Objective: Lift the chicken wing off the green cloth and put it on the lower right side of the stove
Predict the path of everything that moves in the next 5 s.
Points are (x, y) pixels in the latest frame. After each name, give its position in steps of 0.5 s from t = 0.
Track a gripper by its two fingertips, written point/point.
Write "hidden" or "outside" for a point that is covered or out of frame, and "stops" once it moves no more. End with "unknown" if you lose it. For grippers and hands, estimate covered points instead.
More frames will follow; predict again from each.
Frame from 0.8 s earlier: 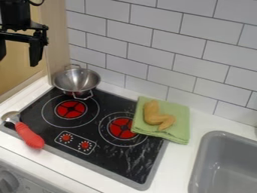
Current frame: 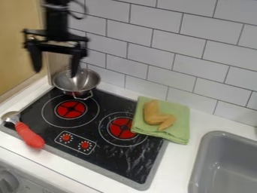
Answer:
toy chicken wing: (158, 116) (158, 116) (158, 116) (158, 116) (158, 116) (159, 116) (162, 118) (164, 111) (160, 101) (152, 97) (125, 131)
green cloth: (161, 120) (161, 120) (161, 120) (161, 120) (161, 120) (161, 120) (161, 120) (159, 119) (156, 122) (154, 126) (154, 127)
black robot gripper: (37, 72)/(73, 77) (99, 83)/(134, 88) (131, 95)/(162, 99) (135, 101)/(166, 104) (139, 106)/(169, 110) (143, 112)/(171, 114) (146, 115)/(168, 115) (146, 108)/(167, 108) (141, 98)/(163, 98) (132, 96)/(156, 95) (104, 129)/(130, 127)

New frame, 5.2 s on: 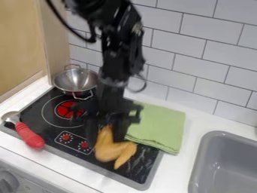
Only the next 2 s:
toy chicken wing: (112, 148) (101, 166) (98, 170) (97, 172) (95, 175)
black robot gripper: (92, 145)/(118, 143) (80, 164)/(107, 162) (75, 170)/(104, 167) (73, 164)/(103, 165) (69, 154)/(104, 161)

